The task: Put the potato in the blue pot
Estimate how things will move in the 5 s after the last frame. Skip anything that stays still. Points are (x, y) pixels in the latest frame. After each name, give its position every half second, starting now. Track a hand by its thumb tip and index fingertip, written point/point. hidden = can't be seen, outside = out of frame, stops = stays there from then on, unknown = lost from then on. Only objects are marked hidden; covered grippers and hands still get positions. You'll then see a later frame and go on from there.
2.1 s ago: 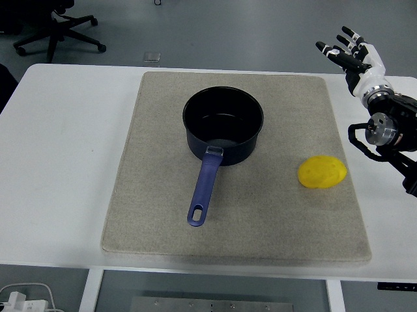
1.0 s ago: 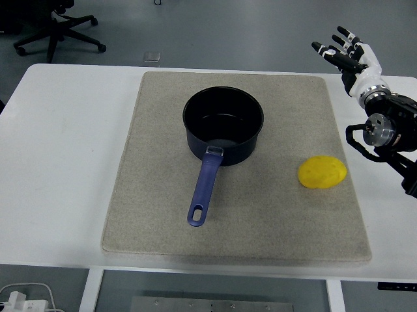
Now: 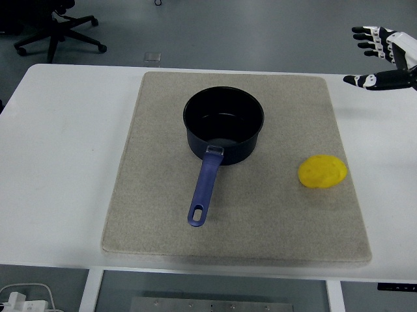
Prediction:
yellow potato: (322, 172) (322, 172) (322, 172) (322, 172) (322, 172) (323, 172) (328, 169) (338, 144) (350, 94) (313, 72) (236, 70)
right robot hand: (344, 79)/(352, 29) (360, 138)/(347, 84) (331, 182)/(301, 136) (325, 190)/(296, 149) (329, 190)/(302, 152) (325, 191)/(300, 161) (328, 188)/(305, 159) (337, 164)/(314, 134) (346, 116)/(323, 83) (309, 95)/(286, 61) (237, 91)/(210, 60)

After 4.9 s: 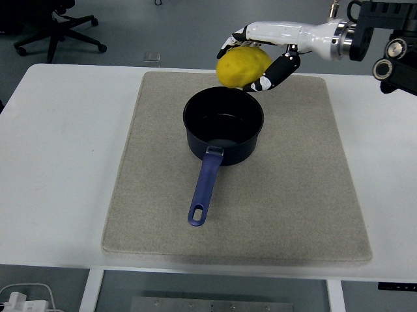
yellow potato: (244, 67) (210, 79) (219, 106) (213, 113) (222, 140) (221, 136) (217, 123) stops
right robot hand: (244, 89)/(218, 57) (211, 99)/(185, 70) (219, 124)/(199, 92) (214, 128)/(194, 98) (221, 133)/(194, 95) (232, 108)/(208, 65) (264, 63)/(257, 17) (319, 26)/(336, 0) (346, 33)/(367, 4) (352, 45)/(373, 20) (352, 55)/(373, 33)

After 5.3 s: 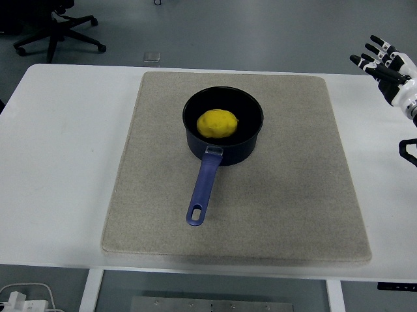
right robot hand: (351, 58)/(371, 37) (348, 62)/(368, 43) (347, 64)/(368, 45) (344, 62)/(365, 42) (345, 61)/(365, 41) (345, 61)/(365, 41) (345, 61)/(366, 41) (347, 59)/(368, 39) (347, 54)/(368, 34) stops
human hand on the left: outside outside outside outside outside (1, 34)/(5, 40) (8, 37)/(12, 43) (14, 41)/(19, 48) (0, 40)/(3, 47) outside outside

